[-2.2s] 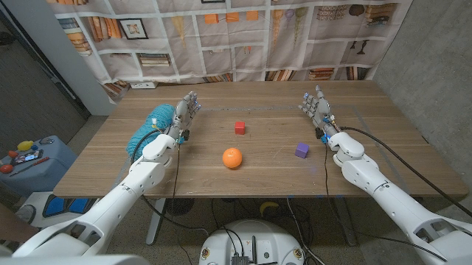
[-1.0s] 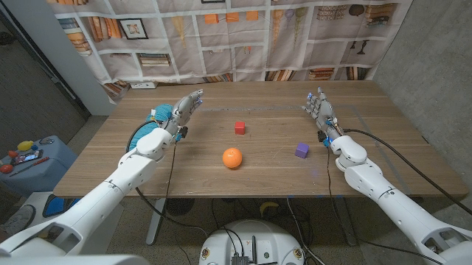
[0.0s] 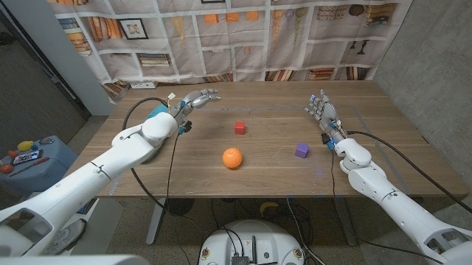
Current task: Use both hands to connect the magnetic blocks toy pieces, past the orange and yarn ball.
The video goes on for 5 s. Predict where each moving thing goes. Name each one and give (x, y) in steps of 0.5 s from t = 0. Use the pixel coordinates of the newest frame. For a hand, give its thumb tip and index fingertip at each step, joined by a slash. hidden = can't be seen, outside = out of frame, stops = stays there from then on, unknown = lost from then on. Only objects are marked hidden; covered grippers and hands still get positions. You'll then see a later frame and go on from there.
left robot hand: (221, 98)/(217, 91) (224, 103)/(222, 94) (227, 107)/(227, 97) (229, 112)/(230, 101) (231, 116)/(234, 104) (234, 120)/(237, 106) (237, 123)/(239, 110) (238, 128)/(240, 115) (239, 132)/(241, 120) stops

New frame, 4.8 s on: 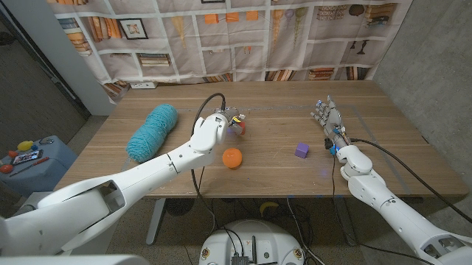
red cube block: (240, 127) (240, 127) (240, 128) (240, 128) (238, 127) (236, 123) (235, 119) (235, 116) (235, 113) (236, 110) (236, 108)
left robot hand: (239, 134)/(242, 123) (239, 133)/(242, 123) (240, 132)/(242, 124) (240, 132)/(242, 124) (239, 130)/(240, 123) (237, 126)/(237, 118) (236, 122)/(234, 114) (235, 119)/(233, 109) (234, 115)/(231, 105) (234, 113)/(230, 103) (235, 111)/(229, 102)
right robot hand: (329, 96)/(319, 101) (329, 96)/(319, 101) (329, 97)/(319, 102) (329, 97)/(319, 102) (329, 96)/(319, 102) (329, 96)/(320, 101) (327, 96)/(319, 100) (323, 97)/(319, 101) (318, 101)/(317, 103) (312, 108)/(317, 107) (306, 116)/(316, 110)

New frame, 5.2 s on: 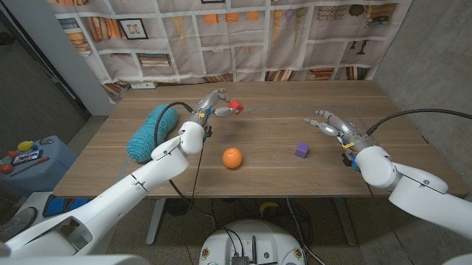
right robot hand: (304, 119)/(316, 112) (302, 127)/(313, 117) (300, 135)/(311, 121) (298, 143)/(309, 126) (297, 146)/(308, 130) (296, 150)/(307, 134) (297, 153)/(306, 137) (298, 154)/(304, 140) (298, 153)/(304, 143) stops

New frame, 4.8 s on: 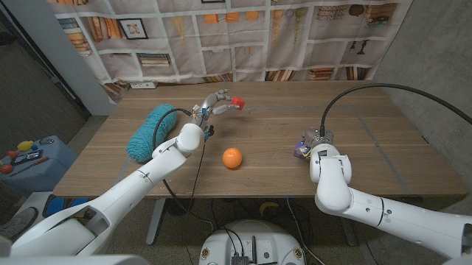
red cube block: (237, 104) (238, 105) (238, 105) (239, 105) (241, 105) (244, 104) (247, 103) (250, 101) (252, 100) (255, 99) (260, 99)
purple cube block: (300, 150) (301, 149) (301, 146) (300, 144) (299, 139) (299, 135) (300, 130) (300, 126) (299, 122) (297, 118) (296, 113)
left robot hand: (239, 107)/(232, 99) (240, 107)/(232, 99) (240, 108)/(232, 99) (240, 108)/(233, 100) (243, 108)/(235, 100) (246, 107)/(238, 99) (249, 106)/(241, 98) (252, 104)/(244, 97) (253, 102)/(246, 95) (255, 101)/(249, 94) (260, 101)/(254, 95)
right robot hand: (299, 151)/(303, 143) (299, 150)/(303, 141) (299, 149)/(303, 138) (299, 146)/(303, 135) (299, 143)/(304, 131) (299, 138)/(305, 127) (301, 134)/(306, 124) (302, 130)/(305, 120) (300, 125)/(305, 117) (298, 121)/(303, 113) (297, 116)/(302, 110)

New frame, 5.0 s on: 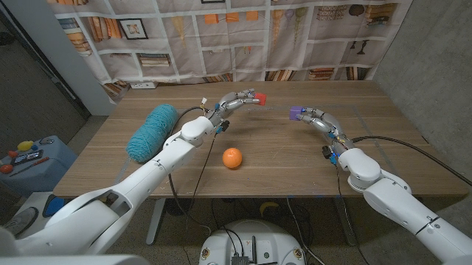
red cube block: (260, 99) (263, 99) (265, 100) (267, 101) (268, 101) stops
purple cube block: (296, 113) (296, 110) (294, 110) (291, 108) (289, 107) (287, 106) (284, 105) stops
left robot hand: (260, 101)/(254, 95) (263, 101)/(258, 96) (265, 102)/(260, 96) (266, 102)/(262, 97) (267, 102)/(263, 97) stops
right robot hand: (297, 116)/(302, 110) (296, 113)/(302, 107) (294, 112)/(299, 107) (292, 111)/(298, 105) (291, 109)/(296, 104) (289, 108)/(294, 104) (286, 107)/(291, 102) stops

